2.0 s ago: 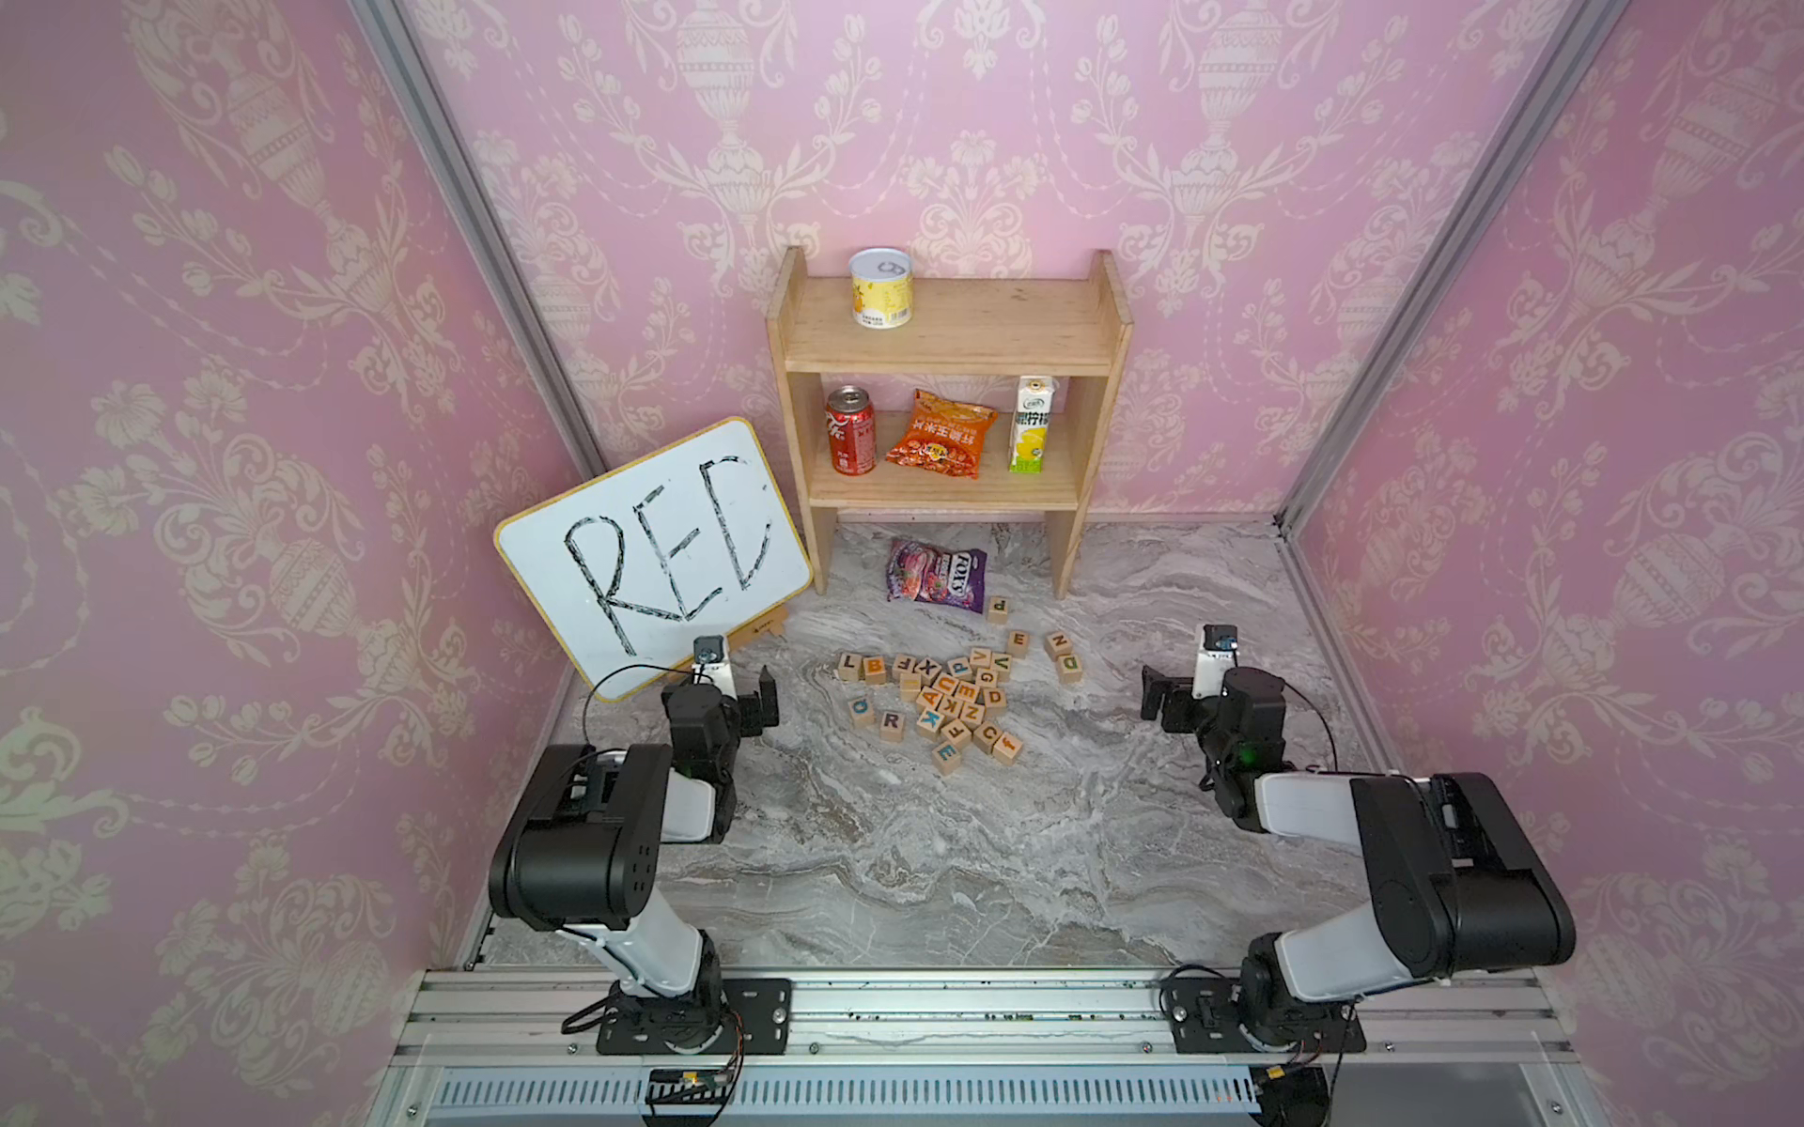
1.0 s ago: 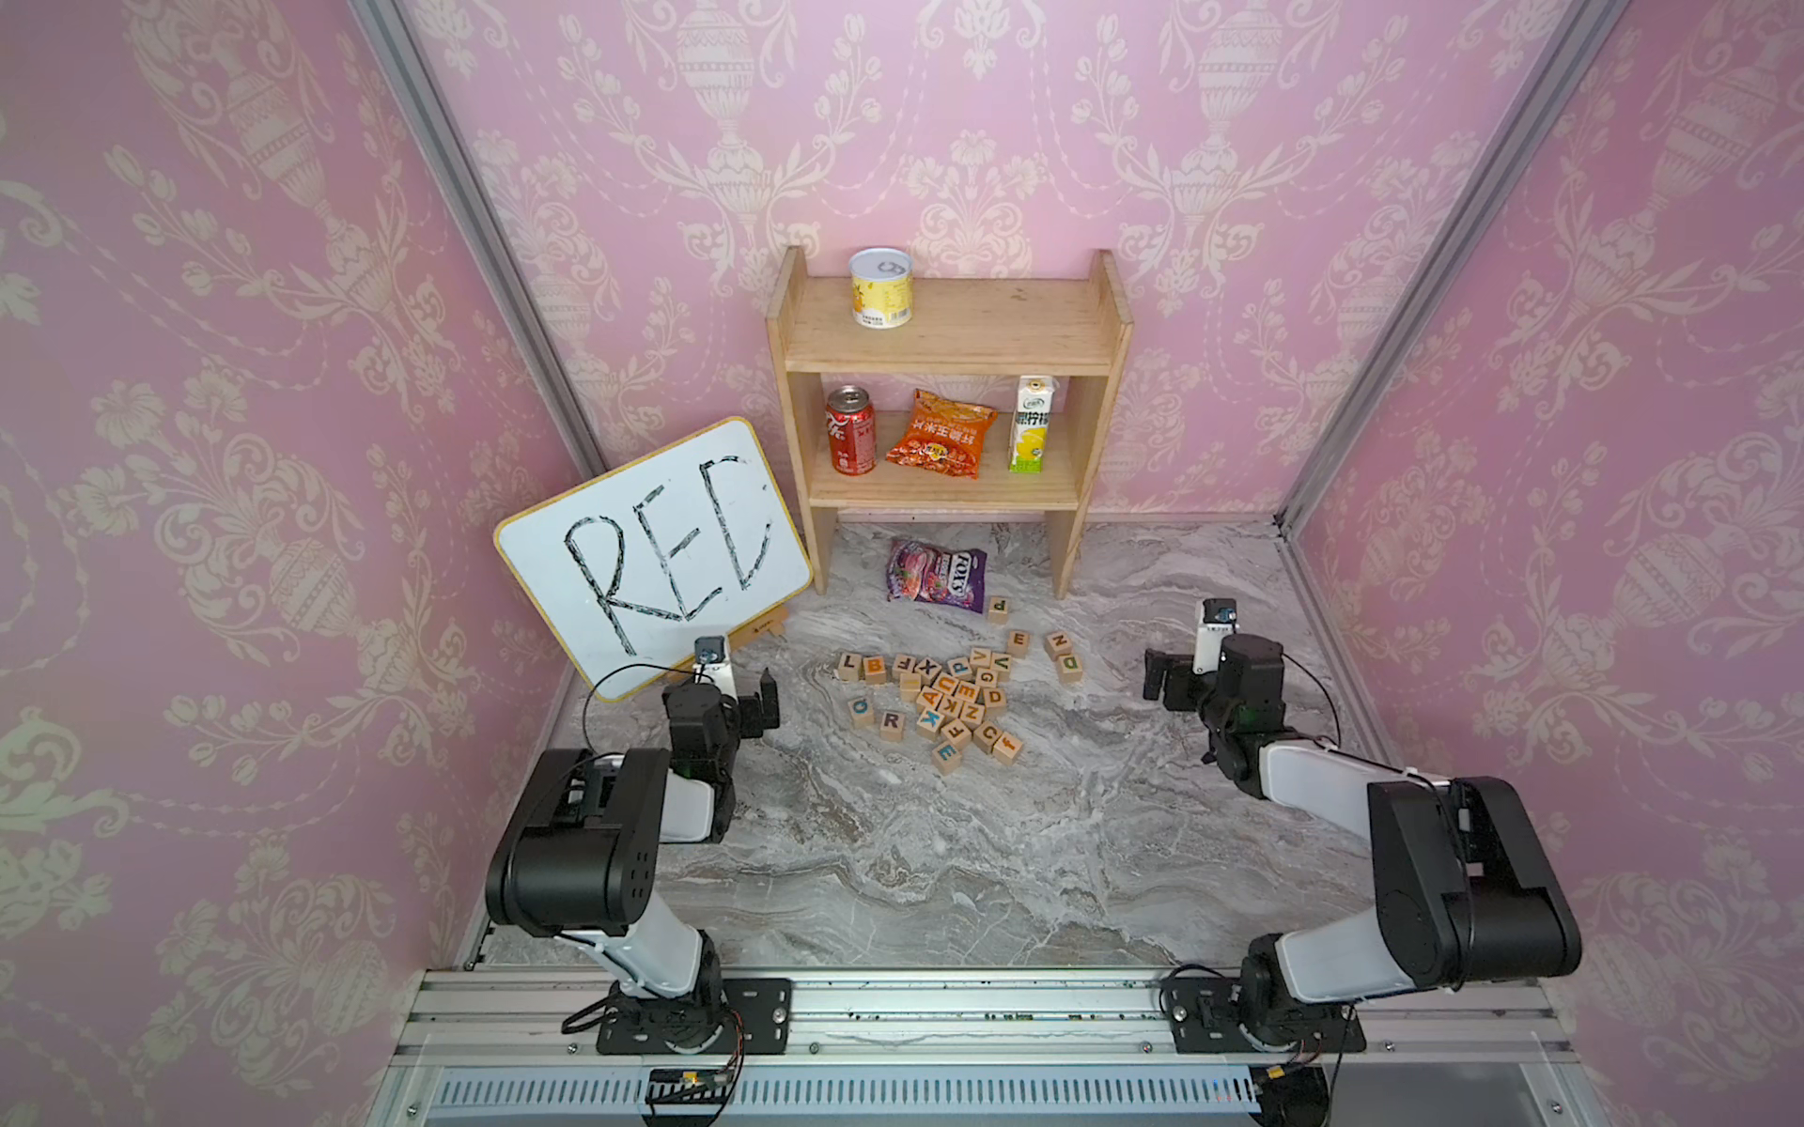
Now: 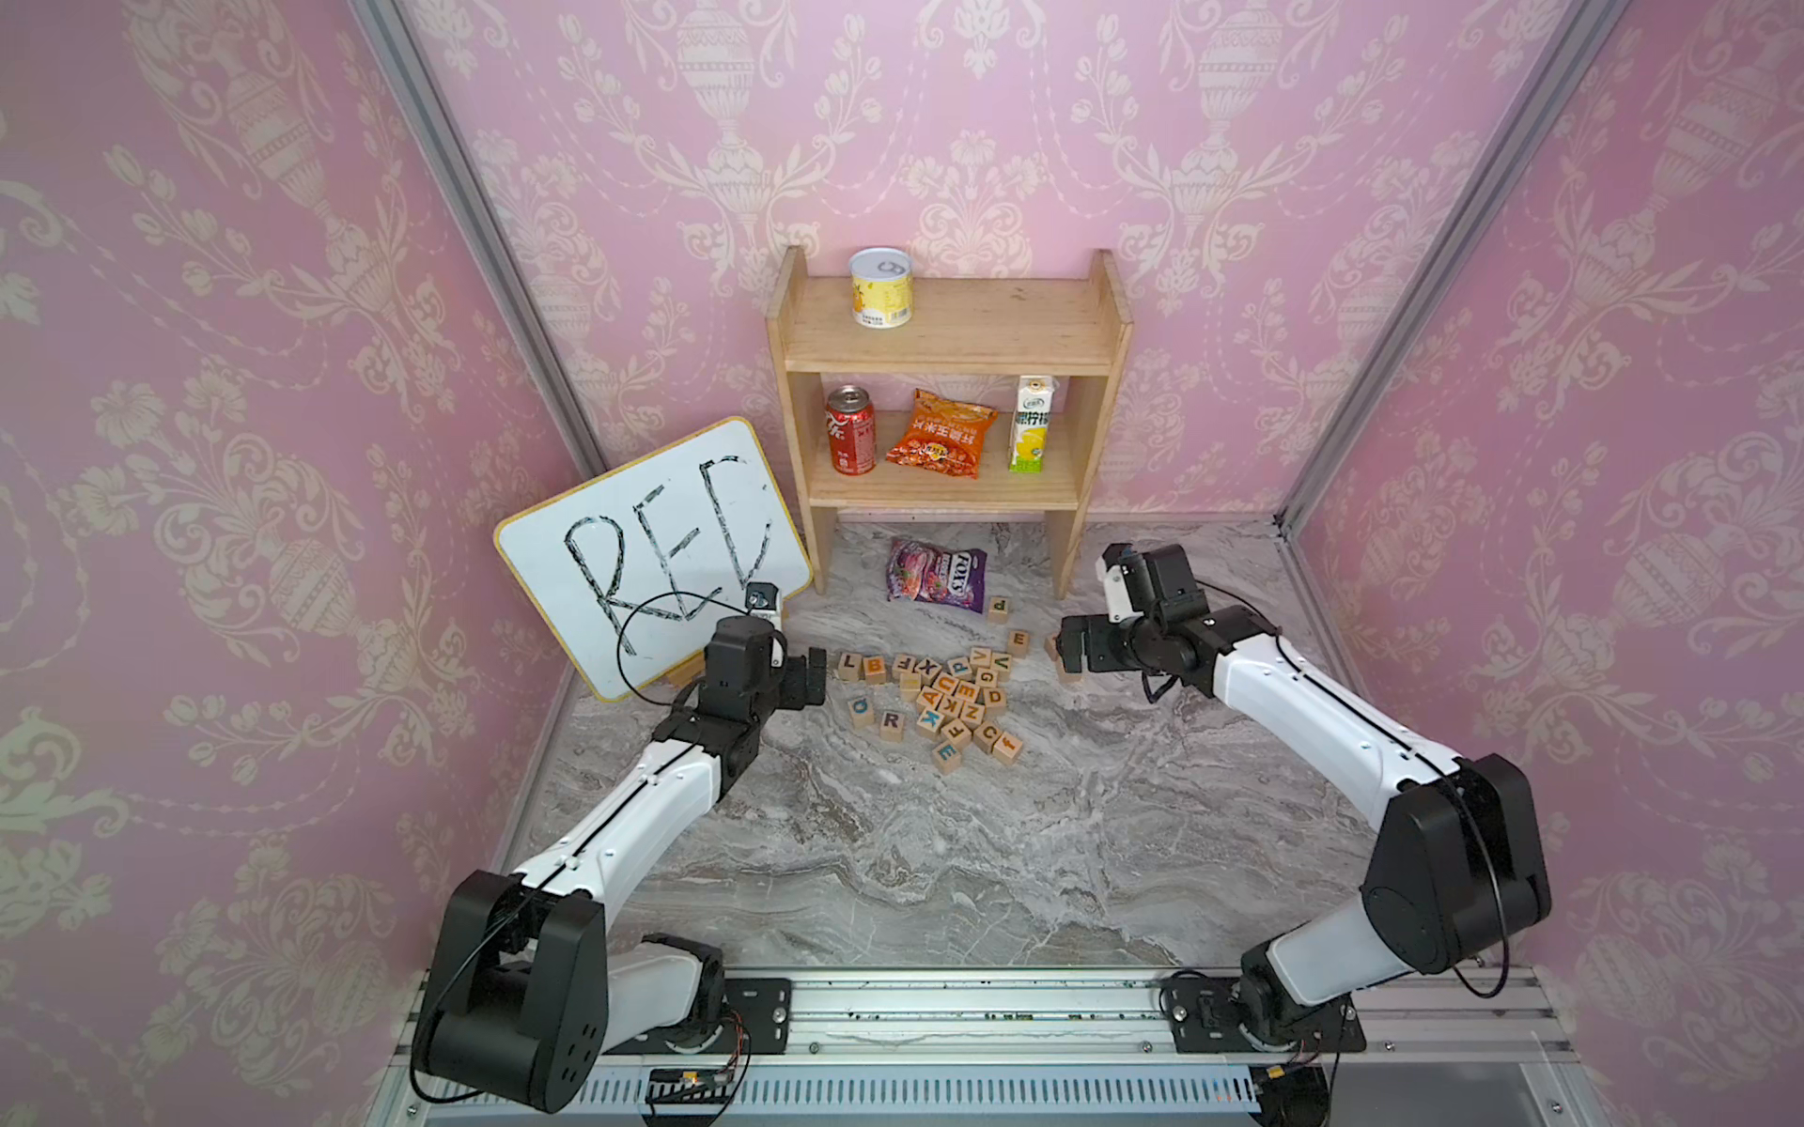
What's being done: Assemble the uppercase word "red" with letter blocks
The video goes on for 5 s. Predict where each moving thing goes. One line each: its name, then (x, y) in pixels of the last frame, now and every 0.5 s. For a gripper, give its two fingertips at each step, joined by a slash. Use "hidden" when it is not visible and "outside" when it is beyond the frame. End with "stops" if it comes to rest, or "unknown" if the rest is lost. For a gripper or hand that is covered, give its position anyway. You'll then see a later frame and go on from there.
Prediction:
robot's left gripper: (746, 650)/(817, 654) (785, 668)/(859, 679) (802, 689)/(876, 700) (825, 701)/(899, 709) (851, 702)/(916, 711) (871, 711)/(911, 717) stops
robot's right gripper: (1059, 643)/(1126, 639) (1012, 672)/(1080, 659) (992, 691)/(1061, 674) (979, 717)/(1050, 695) (999, 721)/(1072, 701) (1002, 717)/(1077, 699) (1003, 721)/(1078, 702) (1005, 726)/(1080, 706) (1006, 731)/(1081, 711) stops

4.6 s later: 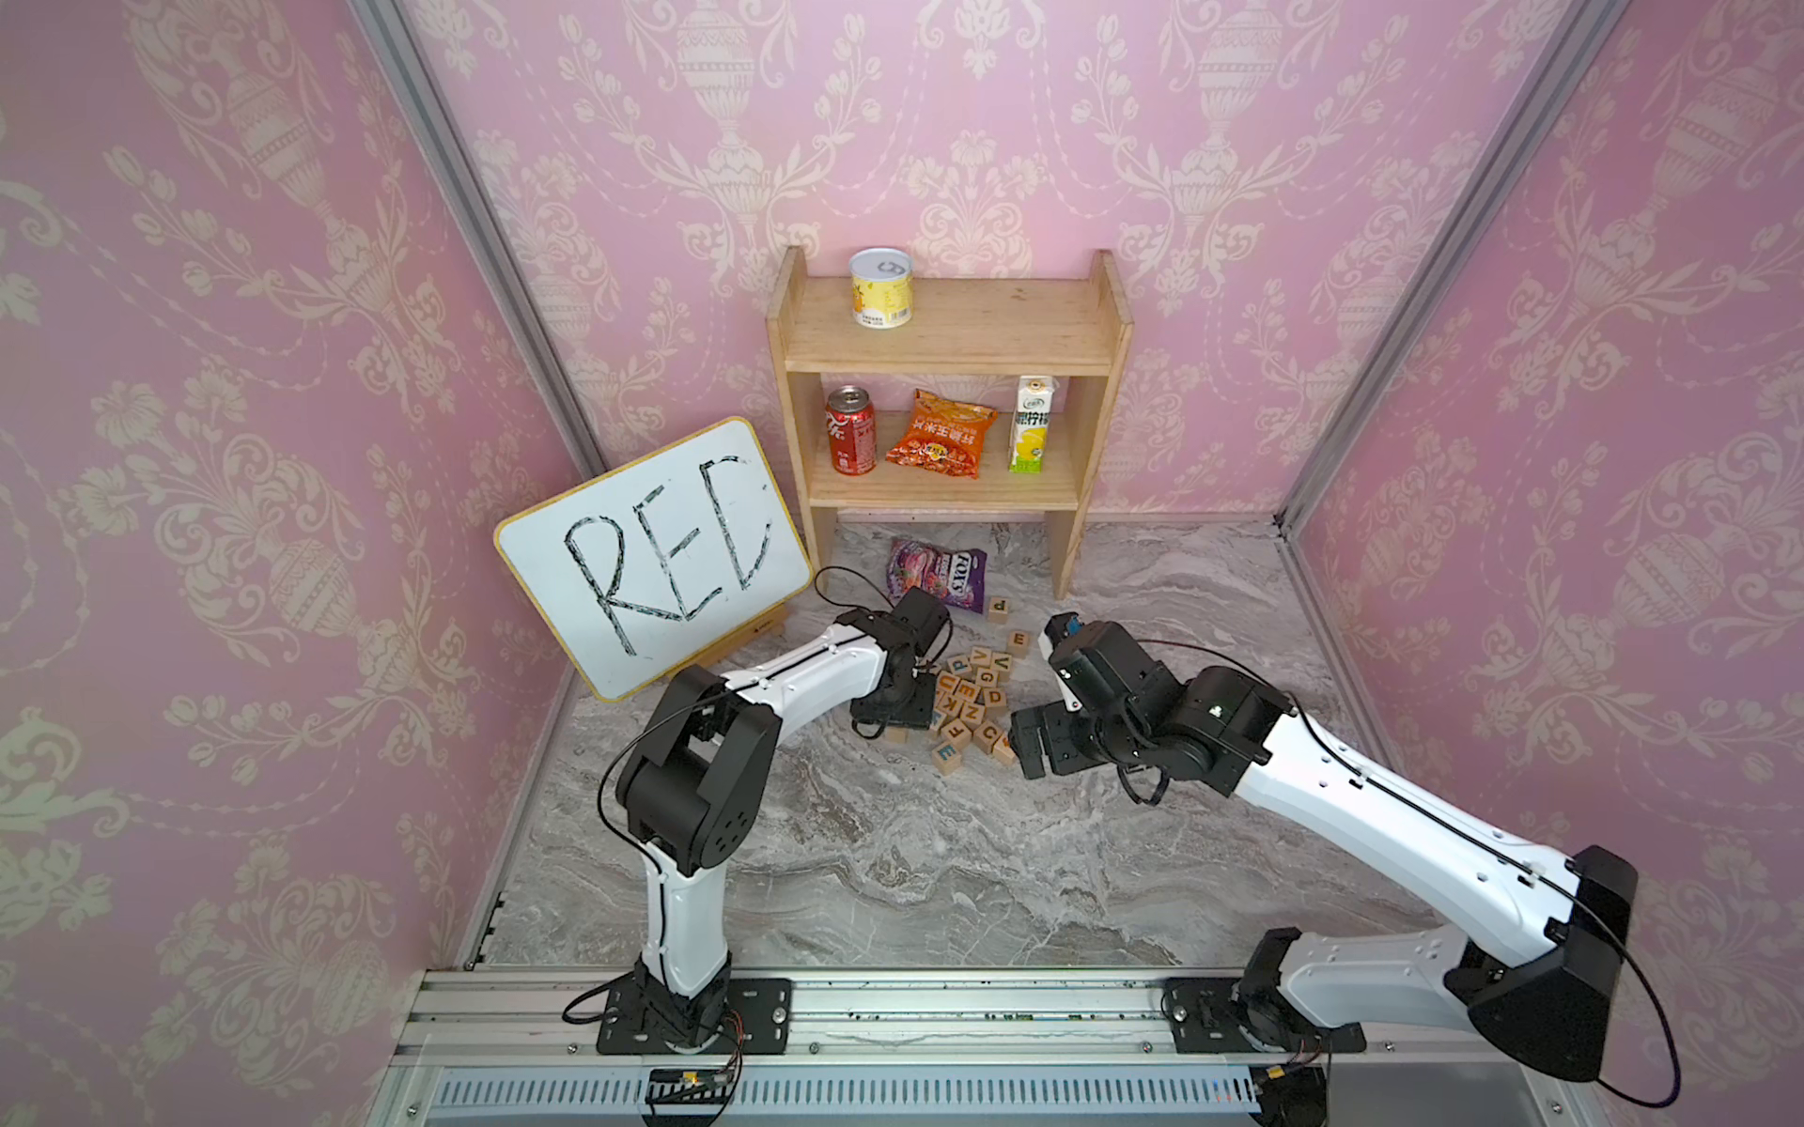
robot's left gripper: (884, 716)/(920, 719) (880, 713)/(920, 717) (880, 720)/(916, 724) (885, 729)/(906, 732) (871, 730)/(893, 733) (859, 741)/(881, 742) (855, 769)/(879, 767) (857, 812)/(882, 810) (861, 846)/(886, 846) (876, 850)/(901, 850) (877, 855)/(901, 855)
robot's right gripper: (1011, 740)/(1086, 719) (1011, 741)/(1086, 721) (1012, 744)/(1086, 724) (1011, 745)/(1086, 725) (995, 752)/(1067, 731) (987, 786)/(1055, 761) (976, 821)/(1043, 788) (967, 856)/(1034, 816) (968, 886)/(1036, 839) (983, 888)/(1051, 842) (988, 886)/(1057, 840)

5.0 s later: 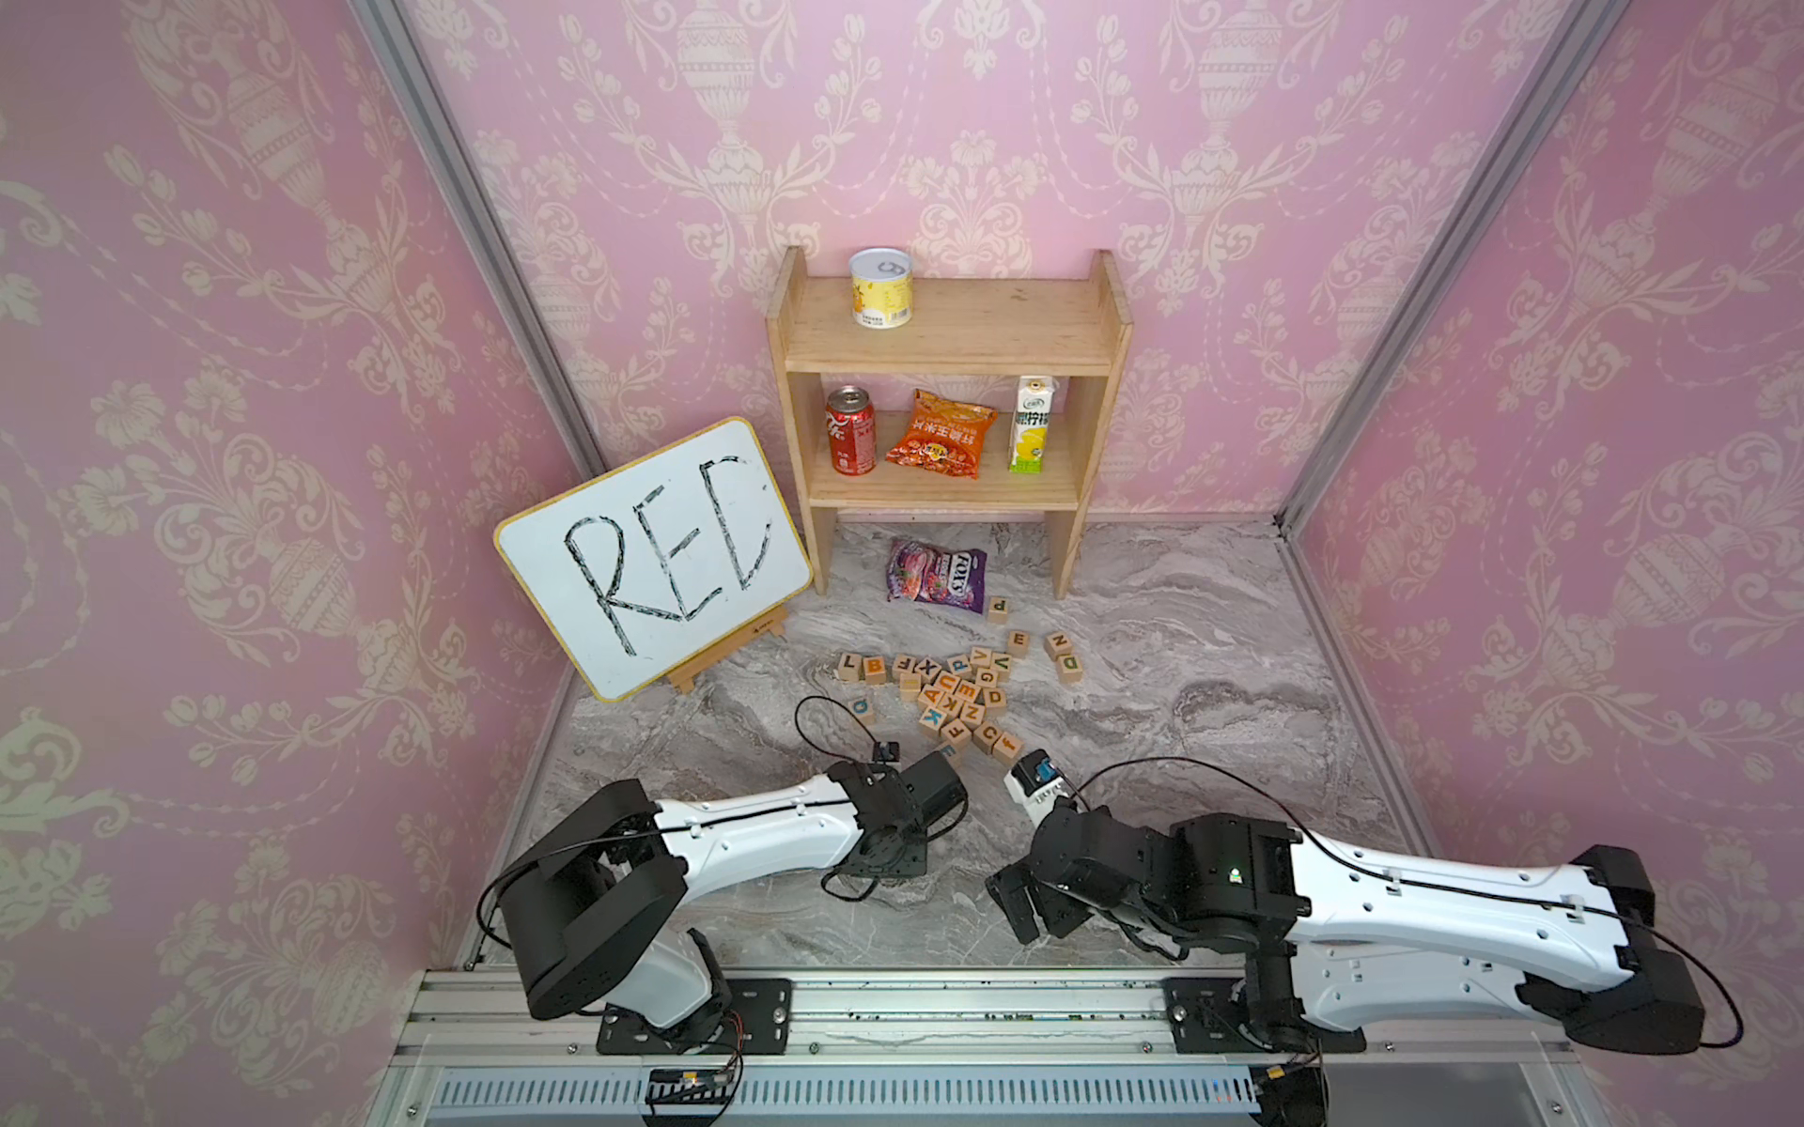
robot's left gripper: (877, 855)/(901, 855) (871, 855)/(909, 857) (857, 848)/(931, 857) (878, 813)/(950, 837) (882, 774)/(950, 799) (908, 745)/(971, 777) (923, 742)/(976, 774) (933, 741)/(976, 764) (943, 746)/(972, 761) (944, 756)/(962, 764) (937, 761)/(957, 765)
robot's right gripper: (988, 886)/(1057, 840) (989, 882)/(1060, 839) (988, 881)/(1059, 838) (1002, 861)/(1073, 824) (1013, 847)/(1084, 814) (1022, 830)/(1090, 799) (1021, 818)/(1088, 788) (1019, 805)/(1086, 777) stops

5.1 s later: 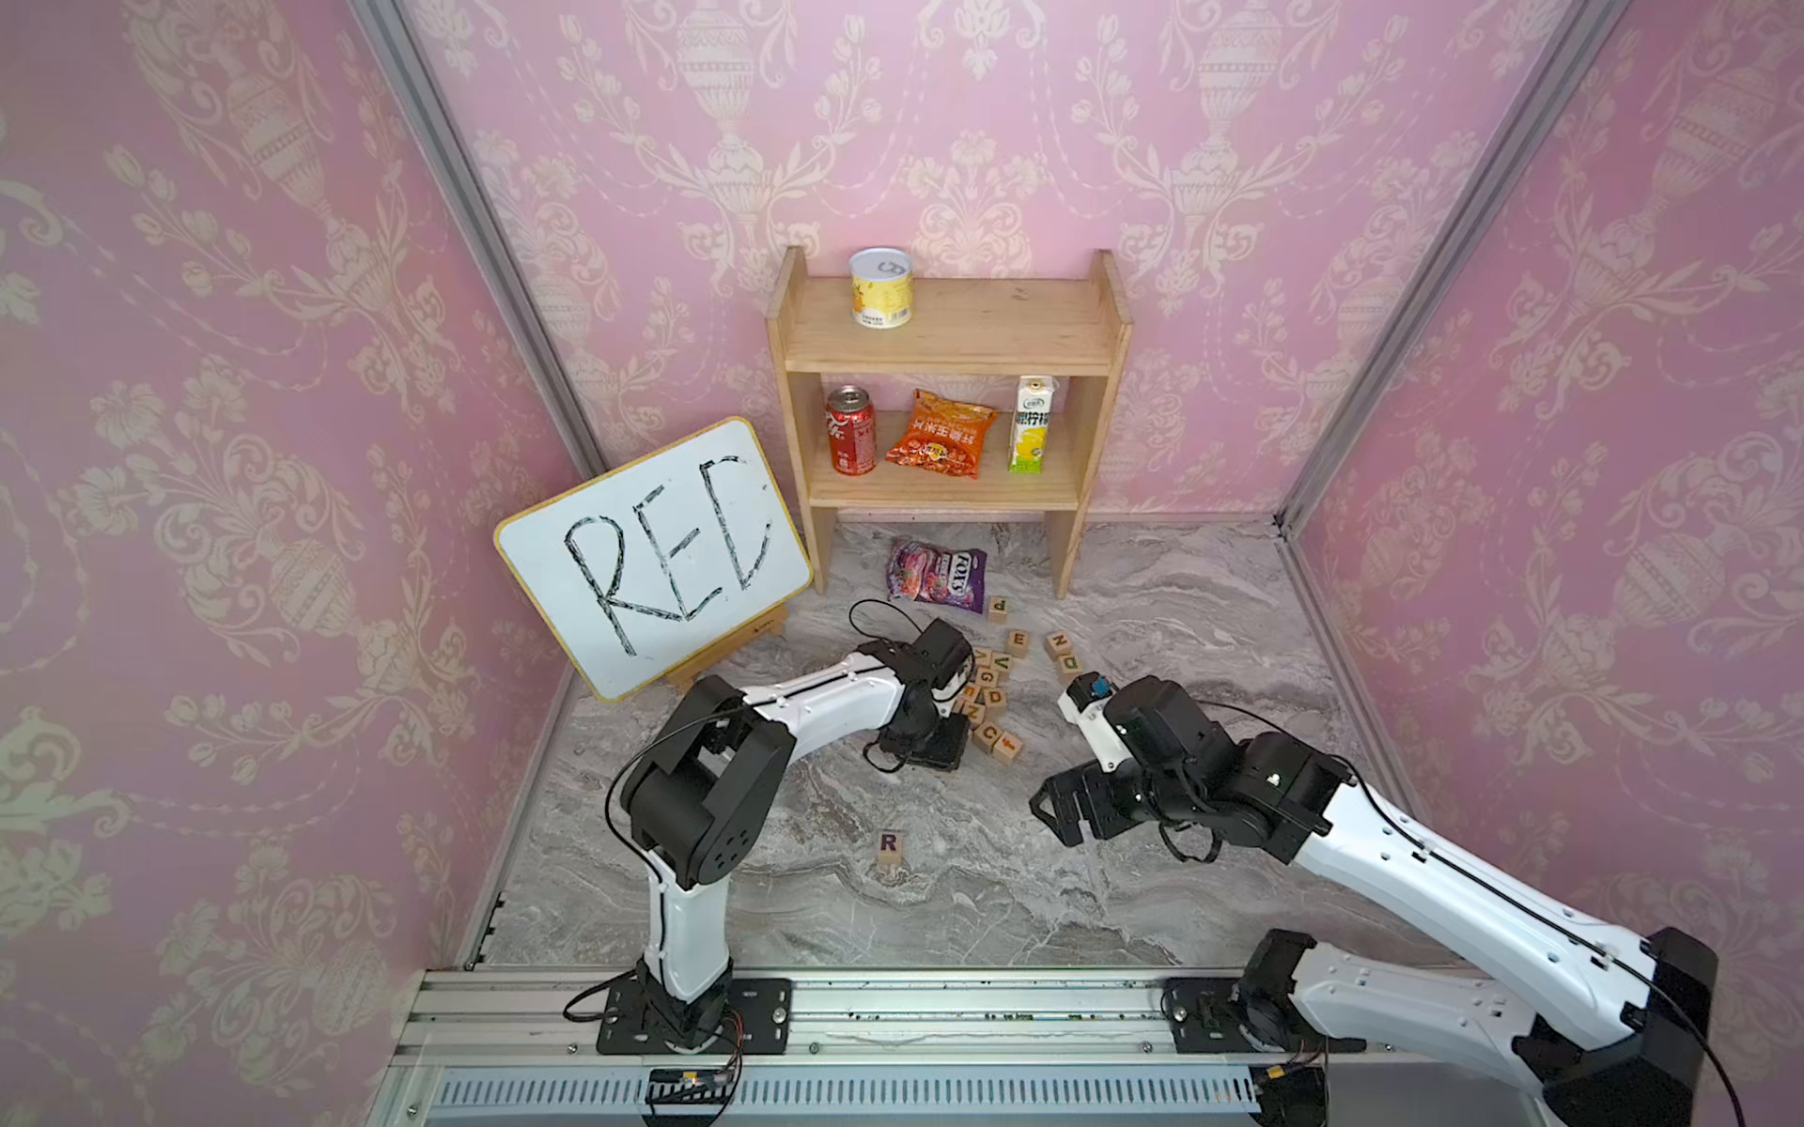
robot's left gripper: (935, 761)/(955, 765) (937, 756)/(959, 759) (928, 762)/(951, 760) (923, 789)/(947, 788) (921, 818)/(945, 817) (923, 836)/(947, 836) (924, 847)/(949, 846) (926, 854)/(950, 853) (927, 854)/(954, 853) (924, 854)/(957, 854) (930, 848)/(970, 849)
robot's right gripper: (1032, 806)/(1097, 779) (1031, 809)/(1094, 781) (1029, 836)/(1092, 804) (1026, 846)/(1089, 812) (1020, 879)/(1084, 841) (1011, 906)/(1077, 863) (1019, 903)/(1086, 863) stops

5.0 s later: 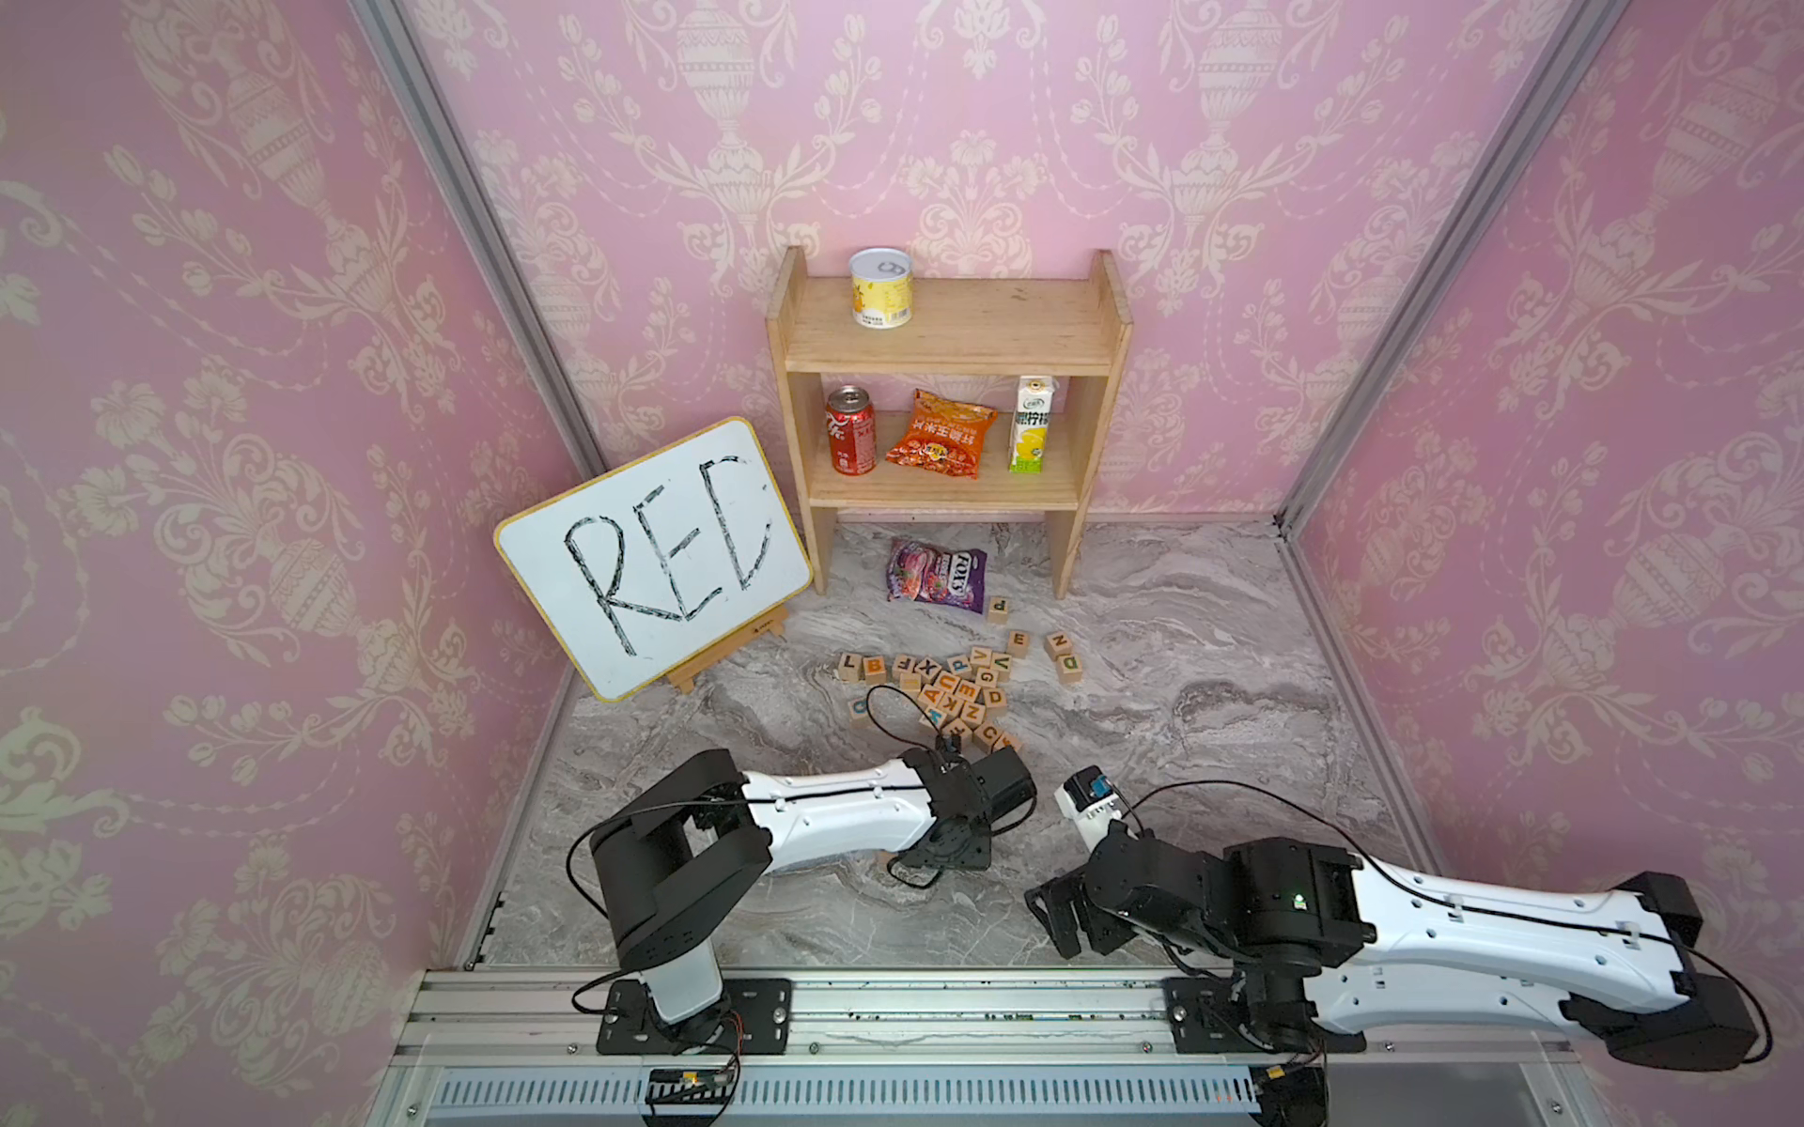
wooden letter D block: (1068, 665) (1068, 665) (1068, 665) (1068, 665) (1068, 665) hidden (1068, 665) (1068, 665) (1068, 665) (1082, 689) (1071, 718)
robot's left gripper: (930, 848)/(970, 849) (925, 830)/(974, 833) (947, 799)/(995, 806) (926, 755)/(986, 761) (922, 726)/(993, 731) (927, 694)/(995, 695) (933, 679)/(998, 676) (938, 670)/(1001, 665) (939, 670)/(1003, 665) (932, 684)/(996, 678) (921, 708)/(985, 707)
robot's right gripper: (1028, 900)/(1096, 861) (1039, 868)/(1110, 839) (1050, 839)/(1123, 820) (1052, 776)/(1125, 772) (1046, 711)/(1117, 717) (1045, 666)/(1113, 674) (1051, 647)/(1089, 651) (1053, 651)/(1085, 654) (1058, 658)/(1077, 659) (1068, 679)/(1086, 681) (1053, 708)/(1073, 708)

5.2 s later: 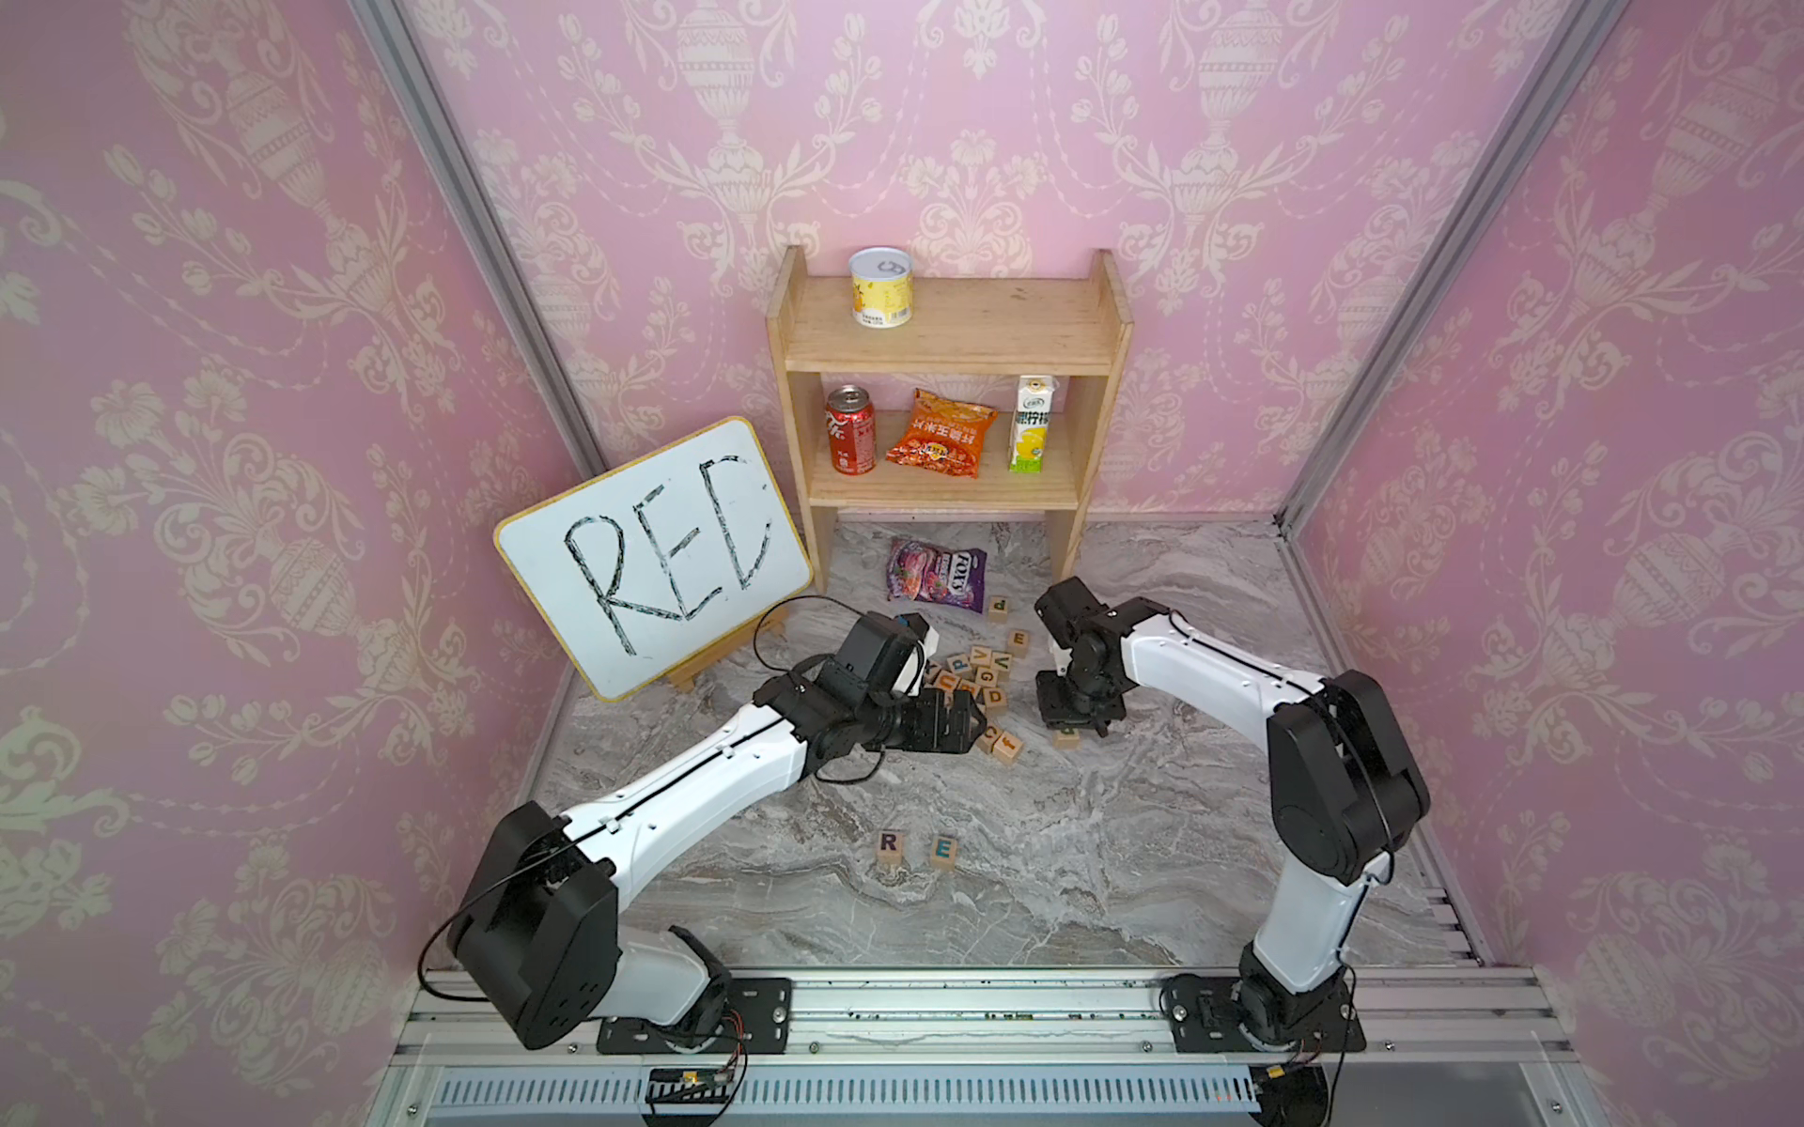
wooden letter D block: (1065, 733) (1059, 763) hidden hidden hidden hidden hidden (1015, 837) stops
robot's left gripper: (919, 724)/(984, 726) (915, 751)/(981, 757) (895, 784)/(961, 796) (867, 814)/(933, 825) (858, 824)/(925, 837) (858, 826)/(926, 839) (861, 824)/(928, 840) (874, 809)/(940, 828) (888, 811)/(950, 838) stops
robot's right gripper: (1051, 724)/(1071, 723) (1042, 754)/(1064, 752) (1037, 797)/(1057, 788) (1022, 822)/(1038, 806) (1004, 843)/(1016, 824) (987, 849)/(1013, 811) (977, 841)/(1033, 794) (983, 801)/(1058, 795) (993, 813)/(1060, 845) (1001, 817)/(1041, 847) (1005, 827)/(1025, 842)

